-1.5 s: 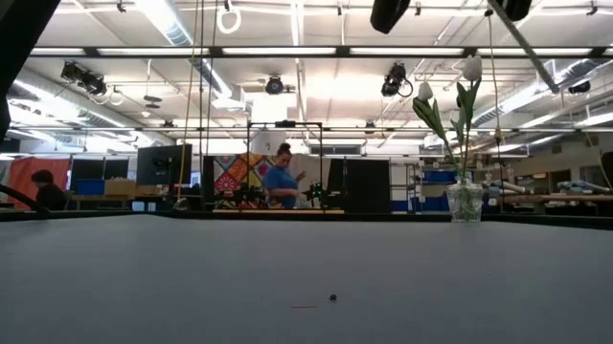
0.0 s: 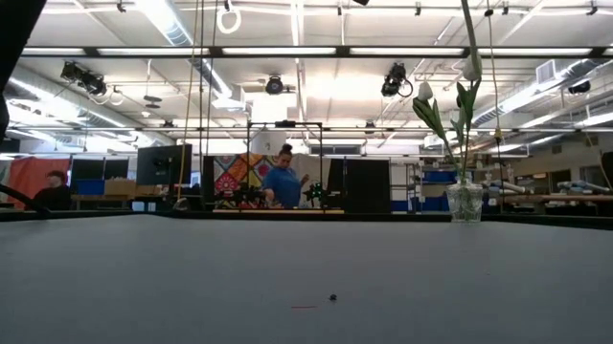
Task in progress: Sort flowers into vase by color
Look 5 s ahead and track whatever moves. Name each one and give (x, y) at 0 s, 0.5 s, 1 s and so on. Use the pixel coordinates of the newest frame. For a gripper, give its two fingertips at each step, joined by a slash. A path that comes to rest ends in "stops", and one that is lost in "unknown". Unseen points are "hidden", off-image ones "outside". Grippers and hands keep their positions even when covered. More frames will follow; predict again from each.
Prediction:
robot's left gripper: outside outside outside outside outside outside outside (363, 7)/outside outside outside outside

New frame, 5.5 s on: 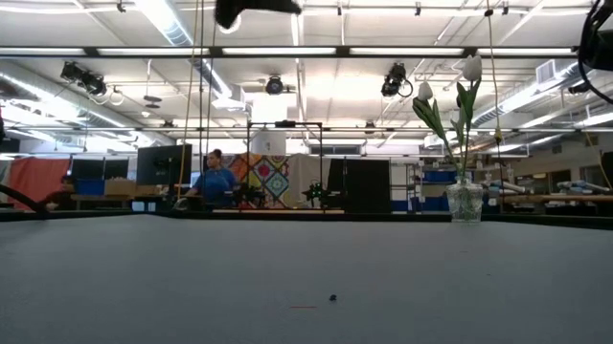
robot's left gripper: (307, 9)/outside outside outside outside (222, 16)/(221, 15) (201, 52)/(201, 51) (179, 64)/(179, 63) (165, 68)/(164, 67) (167, 75)/(166, 75) (166, 73)/(166, 72) (164, 70)/(164, 69)
robot's right gripper: outside outside/(538, 6) outside outside outside (432, 19)/(432, 19) (453, 30)/(453, 30) (465, 45)/(465, 45) (473, 45)/(473, 45) (475, 53)/(475, 53) (479, 64)/(479, 64)

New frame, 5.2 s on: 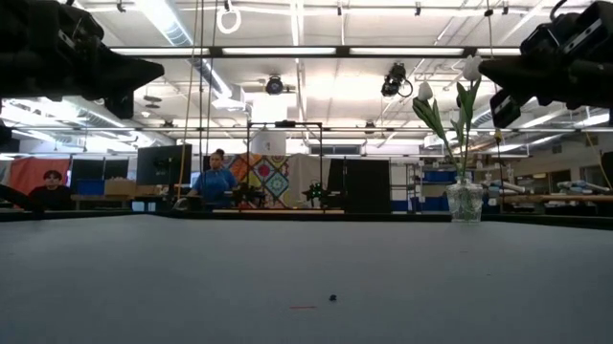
robot's left gripper: (164, 70)/(163, 70) (165, 74)/(164, 73) (166, 88)/(166, 88) (166, 88)/(165, 87) (165, 86)/(164, 84) (165, 91)/(164, 89) stops
robot's right gripper: (480, 68)/(480, 68) (478, 54)/(478, 54) (474, 110)/(474, 110) (472, 106)/(470, 110) (479, 88)/(475, 93) (485, 46)/(482, 51) stops

